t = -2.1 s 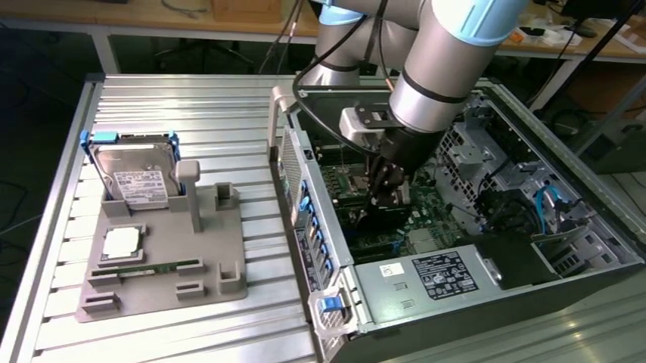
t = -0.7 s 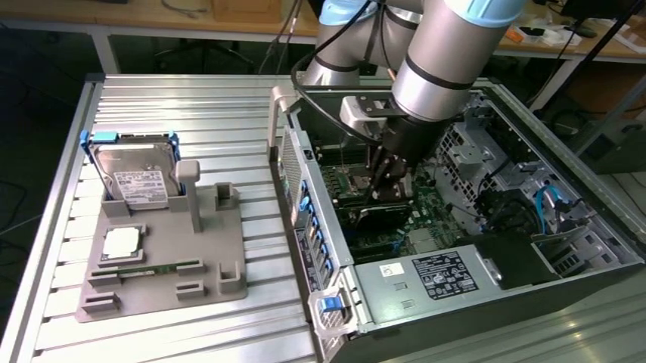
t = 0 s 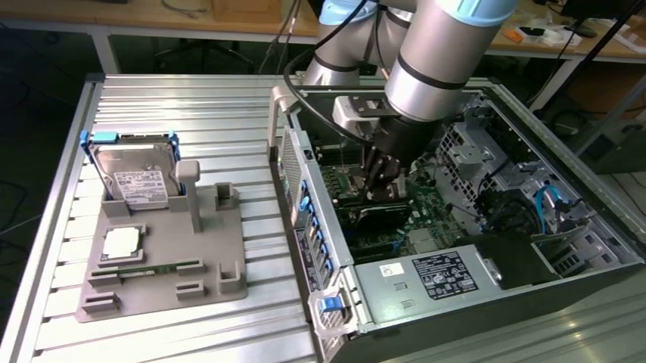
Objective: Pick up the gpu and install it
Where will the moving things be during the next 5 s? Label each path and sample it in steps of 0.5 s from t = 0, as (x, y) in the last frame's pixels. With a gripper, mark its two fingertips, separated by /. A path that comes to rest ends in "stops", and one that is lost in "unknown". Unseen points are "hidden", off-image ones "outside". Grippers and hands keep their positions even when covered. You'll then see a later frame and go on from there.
gripper: (364, 202)/(364, 202) (360, 202)/(360, 202) (358, 202)/(358, 203) (352, 203)/(352, 203) (348, 203)/(348, 204) (348, 203)/(348, 204) (348, 203)/(348, 204) (347, 204)/(347, 204) (341, 202)/(341, 203) (335, 202)/(335, 202) (326, 202)/(326, 202)

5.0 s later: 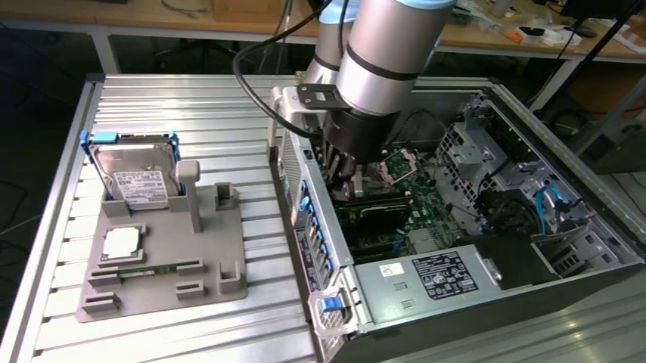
gripper: (326, 202)/(326, 202) (324, 201)/(324, 202) (324, 199)/(324, 199) (324, 196)/(324, 197) (322, 196)/(322, 196) (318, 200)/(318, 200) (318, 200)/(318, 201) (319, 195)/(319, 196) (322, 199)/(322, 199) (322, 204)/(323, 205) (338, 204)/(339, 204)

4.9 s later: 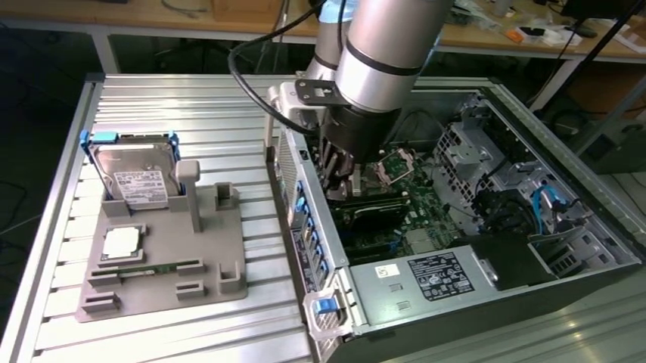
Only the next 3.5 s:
gripper: (331, 205)/(331, 205) (350, 203)/(350, 203) (368, 203)/(368, 203) (381, 204)/(381, 204) stops

